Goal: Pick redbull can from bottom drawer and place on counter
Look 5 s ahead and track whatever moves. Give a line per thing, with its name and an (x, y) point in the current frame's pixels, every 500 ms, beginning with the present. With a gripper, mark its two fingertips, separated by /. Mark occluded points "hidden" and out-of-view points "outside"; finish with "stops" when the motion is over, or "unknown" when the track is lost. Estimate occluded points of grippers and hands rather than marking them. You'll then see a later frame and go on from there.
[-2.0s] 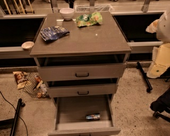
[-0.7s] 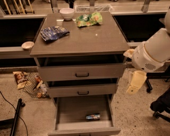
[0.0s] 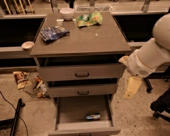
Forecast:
robot gripper: (127, 97)/(119, 61) (120, 111)/(111, 78) (115, 116)/(107, 85) (111, 118)/(104, 89) (106, 120)/(101, 93) (103, 122)/(98, 96) (101, 123)/(97, 98) (100, 123)/(96, 100) (100, 124)/(96, 101) (99, 123)/(96, 102) (97, 123)/(95, 103)

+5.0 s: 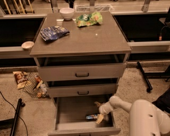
blue and silver Red Bull can: (93, 117) (93, 117) (93, 117) (93, 116) (94, 116) (96, 113) (97, 111) (99, 110) (103, 109) (107, 105) (110, 102)
robot gripper: (97, 123)/(95, 103) (96, 123)/(94, 104) (95, 122)/(93, 106) (94, 120)/(93, 110) (93, 119)/(94, 111) (96, 117)/(96, 109) (97, 116)/(98, 107) (99, 115)/(99, 106) (103, 113)/(103, 105) (108, 110)/(107, 100) (112, 108)/(109, 97)

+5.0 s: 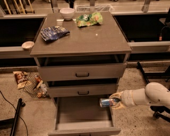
blue and silver Red Bull can: (110, 102) (113, 96) (117, 86) (120, 79) (120, 70) (116, 51) (116, 41) (111, 37) (105, 33) (103, 32) (101, 32)
robot gripper: (112, 108)/(109, 97) (116, 102)/(112, 91) (121, 92)/(116, 80) (123, 85)/(118, 74) (124, 75)/(118, 63) (119, 57)/(114, 44) (118, 47)/(114, 34) (113, 44)/(109, 31) (105, 39)/(104, 27) (102, 37)/(102, 26) (100, 37)/(101, 27)

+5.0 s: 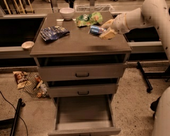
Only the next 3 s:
blue and silver Red Bull can: (101, 32) (102, 34) (104, 36) (105, 37) stops
robot gripper: (100, 37)/(101, 27) (101, 38)/(103, 29) (102, 40)/(104, 32) (103, 40)/(105, 33) (104, 40)/(106, 33) (104, 41)/(109, 29) (106, 38)/(115, 22)

